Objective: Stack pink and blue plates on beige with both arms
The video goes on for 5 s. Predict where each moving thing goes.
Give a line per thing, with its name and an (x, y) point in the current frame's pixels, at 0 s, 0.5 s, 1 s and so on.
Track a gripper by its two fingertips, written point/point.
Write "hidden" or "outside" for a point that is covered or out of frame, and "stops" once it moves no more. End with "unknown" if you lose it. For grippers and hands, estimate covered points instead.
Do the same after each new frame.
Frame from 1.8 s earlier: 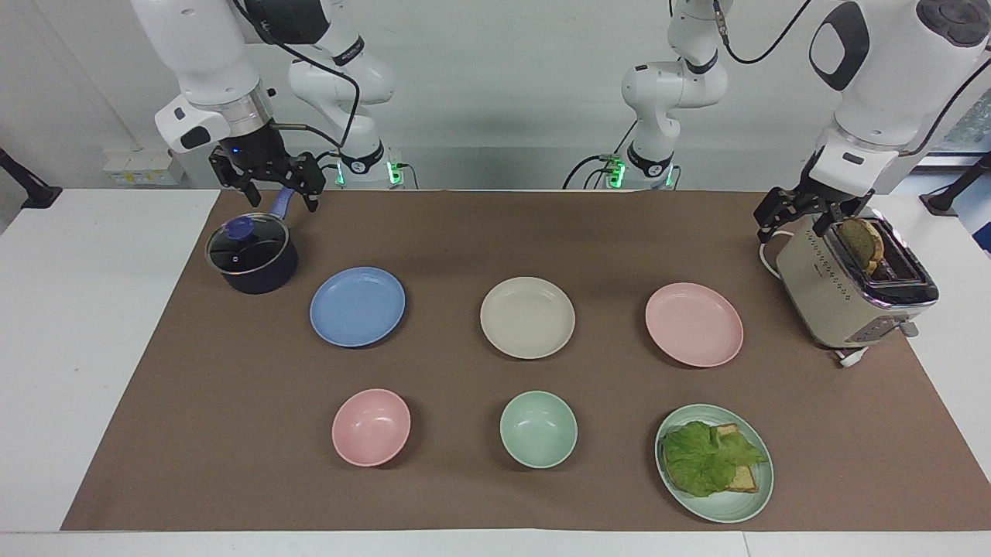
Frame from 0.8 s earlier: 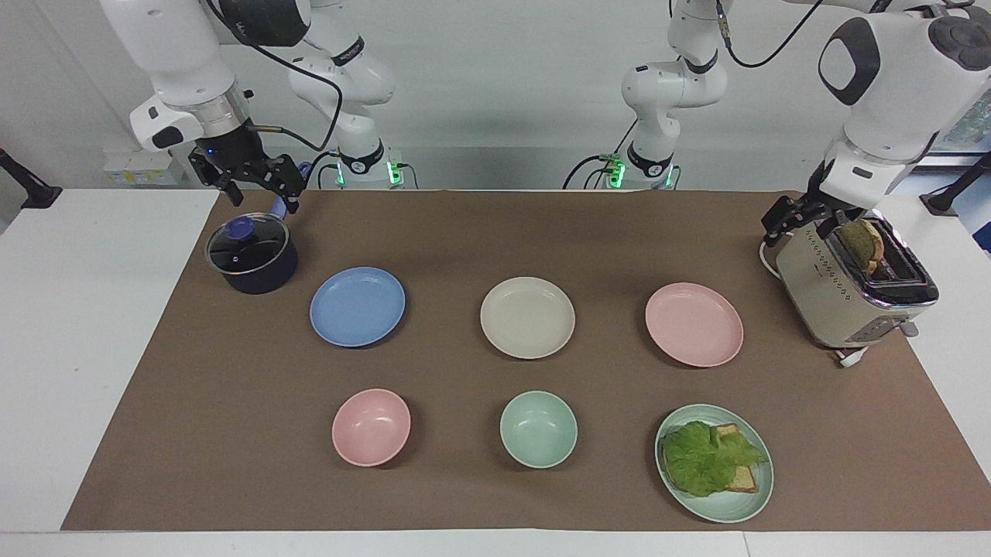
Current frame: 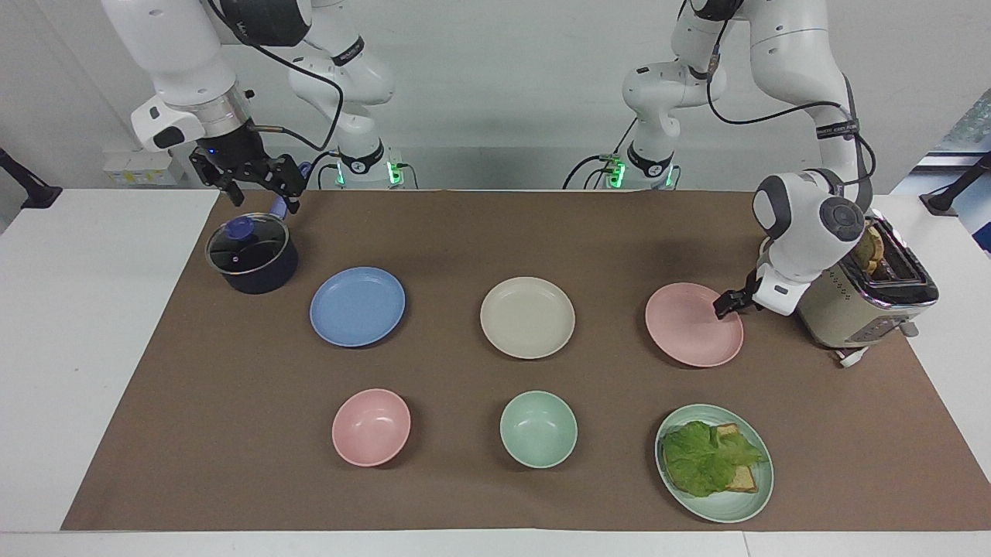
pink plate: (694, 323) (694, 323) (697, 315) (685, 297) (605, 293) (545, 299) (531, 309) stops
robot's left gripper: (723, 316)/(759, 306) (729, 316)/(742, 312) (740, 299)/(742, 298) (728, 274)/(730, 273) (613, 282)/(615, 281) (572, 297)/(575, 296) (575, 305)/(608, 301) (665, 306)/(707, 305) (730, 256)/(779, 254) (764, 234)/(816, 232) (766, 231)/(818, 229)
robot's right gripper: (243, 204)/(295, 210) (243, 203)/(295, 210) (243, 203)/(295, 210) (243, 203)/(294, 210) (243, 203)/(294, 210) (238, 203)/(289, 210) (231, 208)/(281, 215) (249, 248)/(297, 253) (279, 290)/(321, 295) (301, 297)/(334, 301) (301, 303)/(328, 305)

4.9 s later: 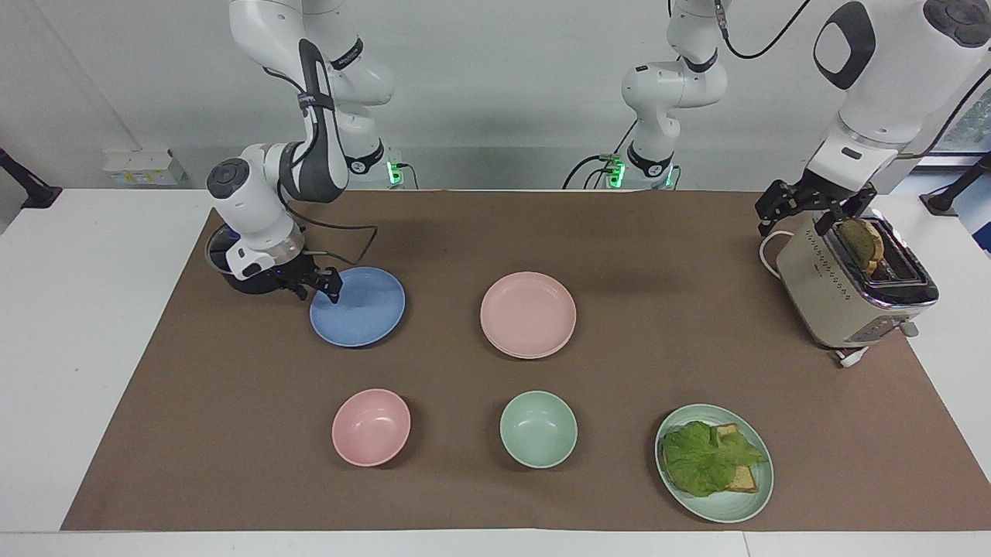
blue plate: (358, 306) (358, 306) (366, 306) (442, 301) (505, 304) (525, 311) stops
robot's right gripper: (302, 302)/(330, 305) (313, 306)/(323, 306) (323, 303)/(324, 303) (392, 297)/(393, 297) (461, 298)/(463, 298) (477, 305)/(479, 305) (480, 305)/(482, 305) (482, 300)/(492, 301) (438, 298)/(478, 300) (347, 278)/(393, 280) (282, 242)/(334, 250)

